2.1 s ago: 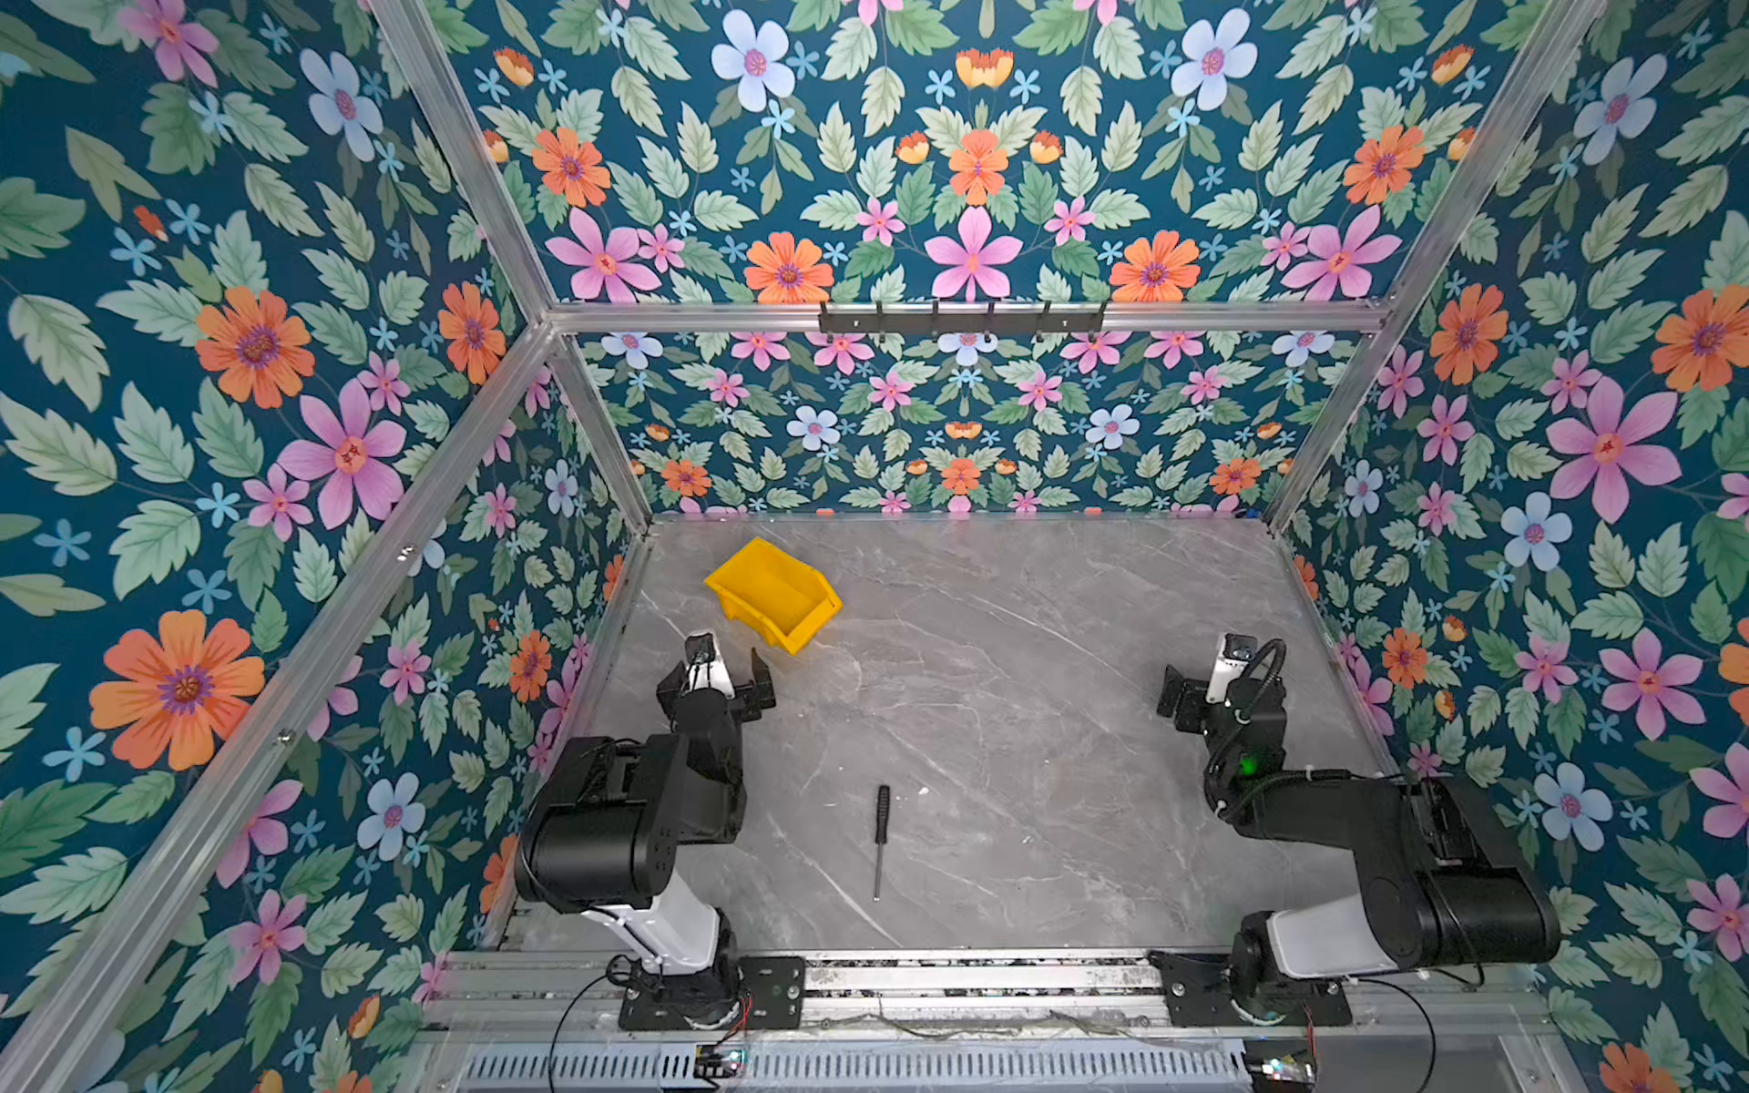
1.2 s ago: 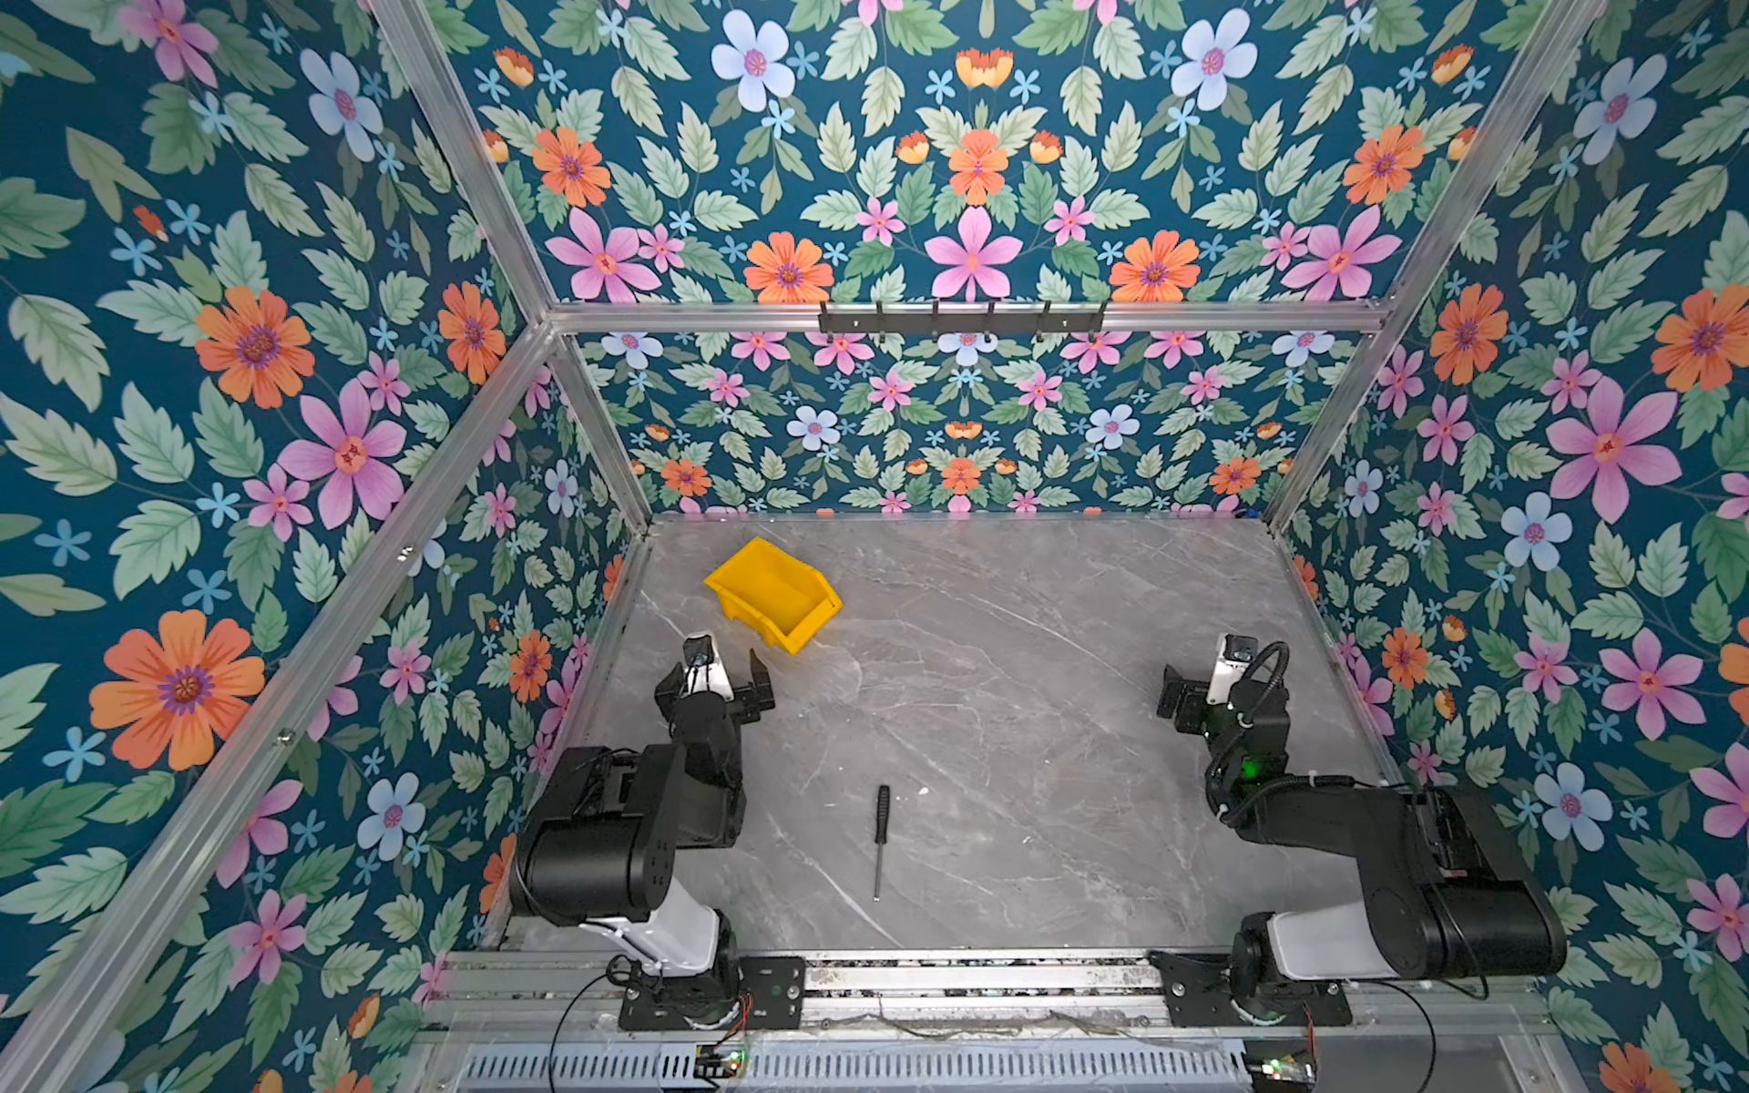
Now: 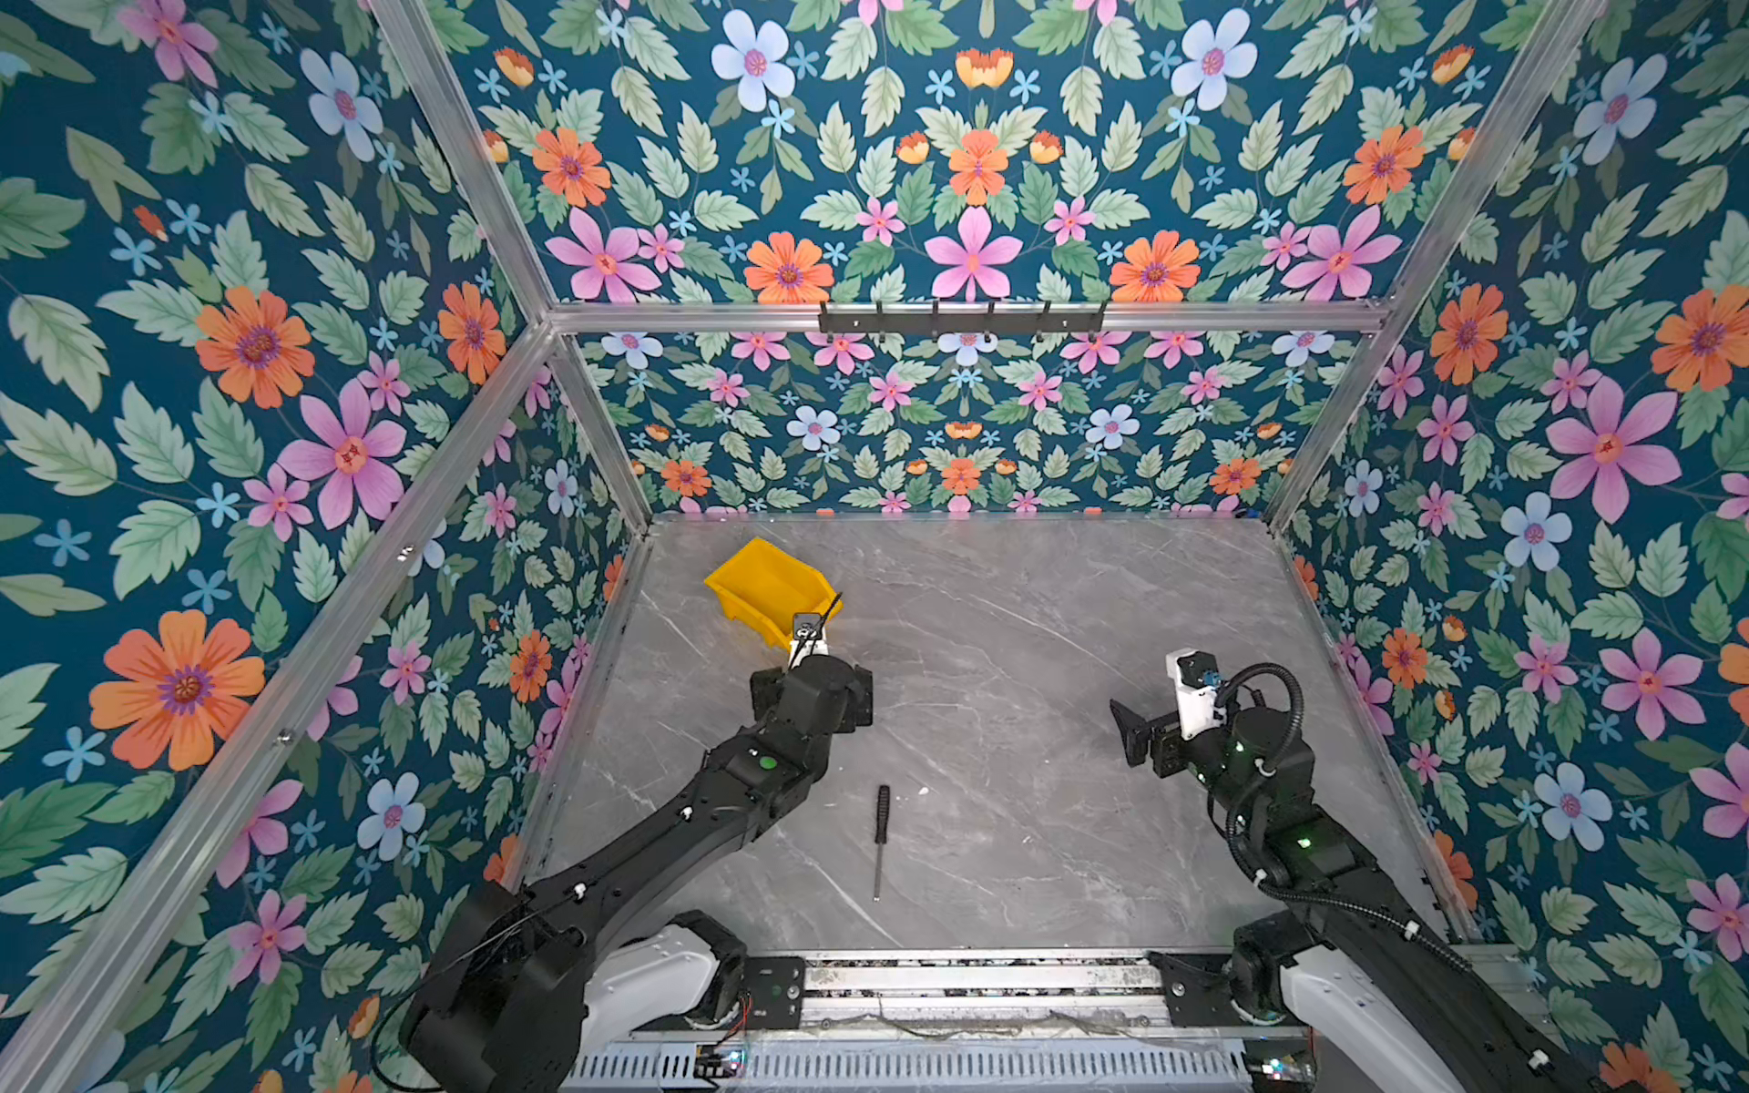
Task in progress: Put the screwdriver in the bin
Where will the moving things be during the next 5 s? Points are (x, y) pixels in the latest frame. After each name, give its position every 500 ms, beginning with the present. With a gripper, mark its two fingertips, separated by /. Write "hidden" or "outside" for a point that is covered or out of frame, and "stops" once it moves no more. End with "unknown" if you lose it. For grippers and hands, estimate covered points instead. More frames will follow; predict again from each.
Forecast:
black-handled screwdriver: (880, 833) (880, 833) (880, 833) (880, 833) (880, 833) (880, 833) (880, 824) (876, 789) (863, 720) (851, 652) (834, 612)
left gripper: (773, 672)/(850, 669) (807, 719)/(885, 725) (850, 778)/(920, 785) (854, 807)/(909, 813) (865, 814)/(897, 817) (872, 817)/(891, 817) (871, 806)/(890, 806) (865, 770)/(883, 770) (851, 704)/(869, 701) (837, 638)/(854, 633) (803, 597)/(819, 588)
right gripper: (1110, 700)/(1178, 691) (1066, 768)/(1125, 748) (1048, 806)/(1102, 779) (1035, 824)/(1087, 797) (1030, 834)/(1082, 805) (1026, 833)/(1078, 805) (1024, 826)/(1076, 799) (1014, 807)/(1066, 780) (988, 768)/(1042, 742) (963, 729)/(1018, 704) (934, 691)/(989, 664)

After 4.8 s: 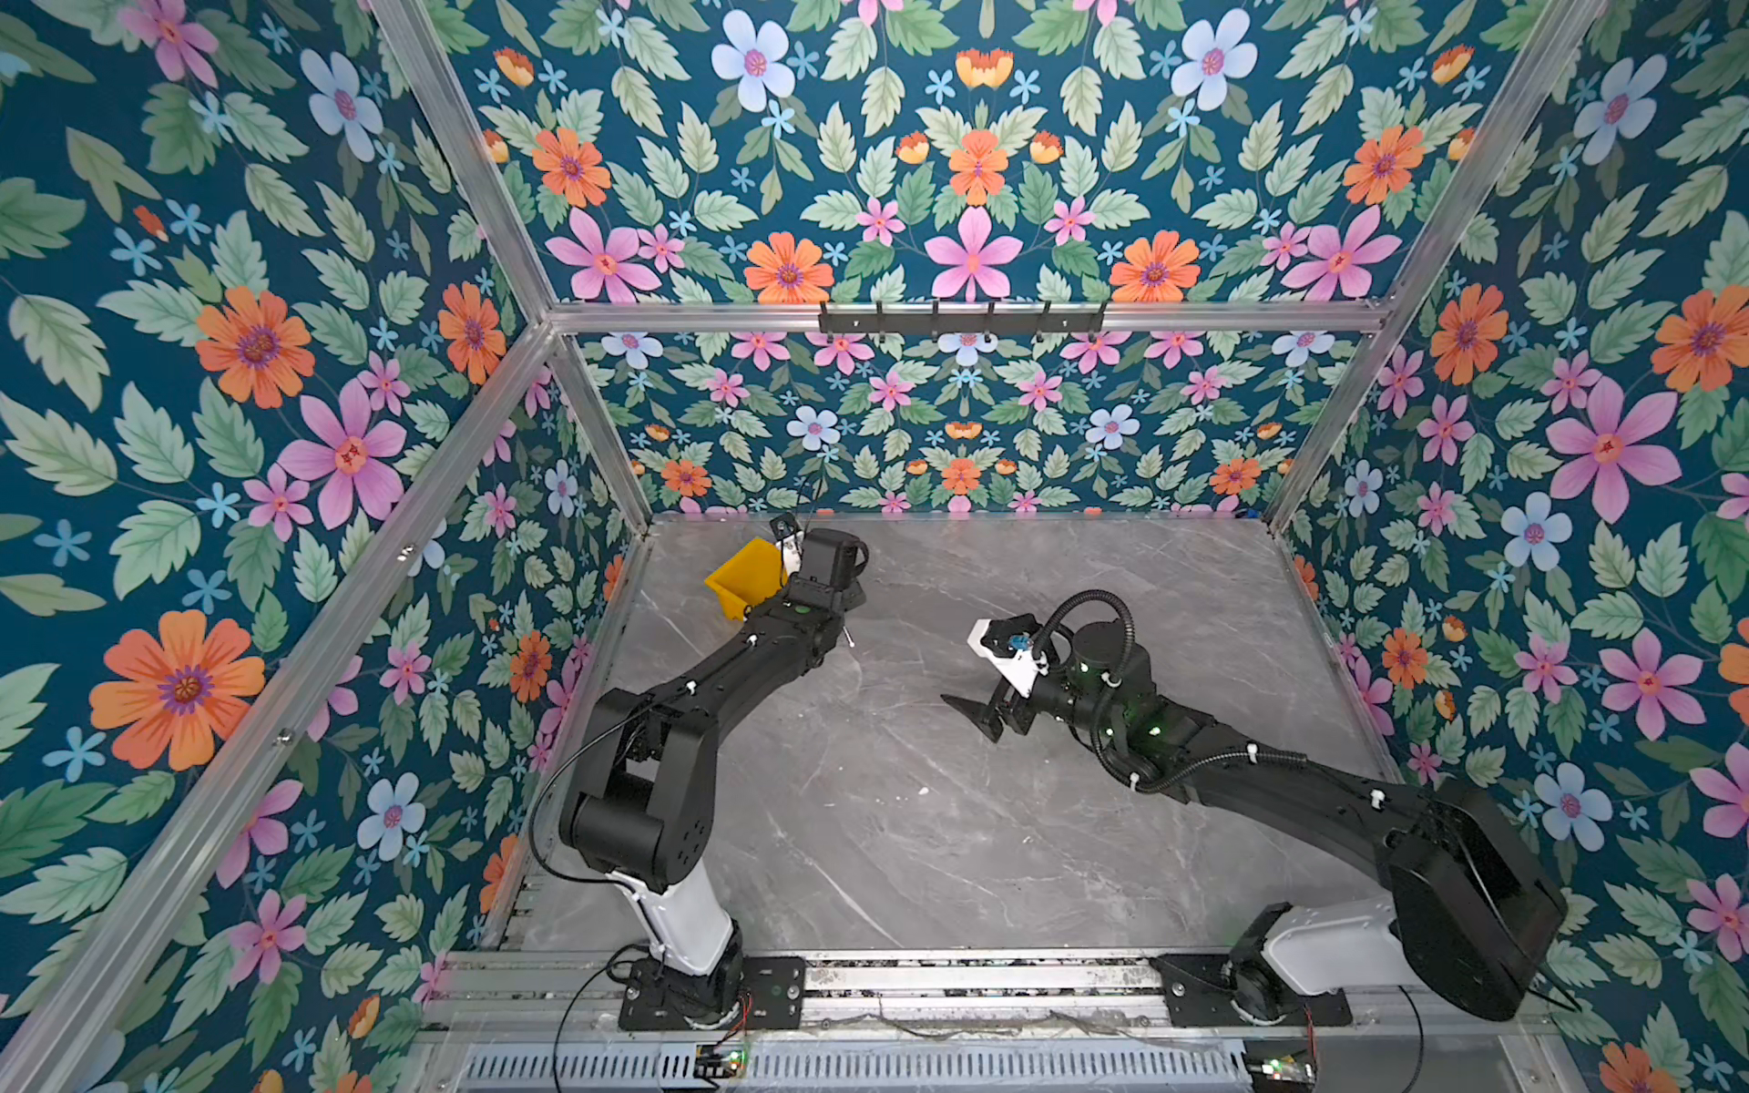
black-handled screwdriver: (834, 612) hidden hidden hidden hidden hidden hidden (765, 596) stops
left gripper: (817, 601)/(834, 593) (776, 587)/(791, 578) (752, 583)/(766, 572) (754, 593)/(768, 582) (749, 598)/(771, 579) (743, 585)/(771, 560) (713, 598)/(769, 576) (695, 624)/(771, 609) (689, 659)/(766, 650) stops
right gripper: (940, 697)/(995, 669) (923, 678)/(978, 652) (915, 671)/(970, 647) (921, 683)/(976, 659) (921, 683)/(976, 659) (921, 683)/(976, 656) (962, 669)/(1020, 646) (1033, 655)/(1098, 640) (1123, 646)/(1197, 647) (1154, 658)/(1227, 663) (1147, 684)/(1221, 687)

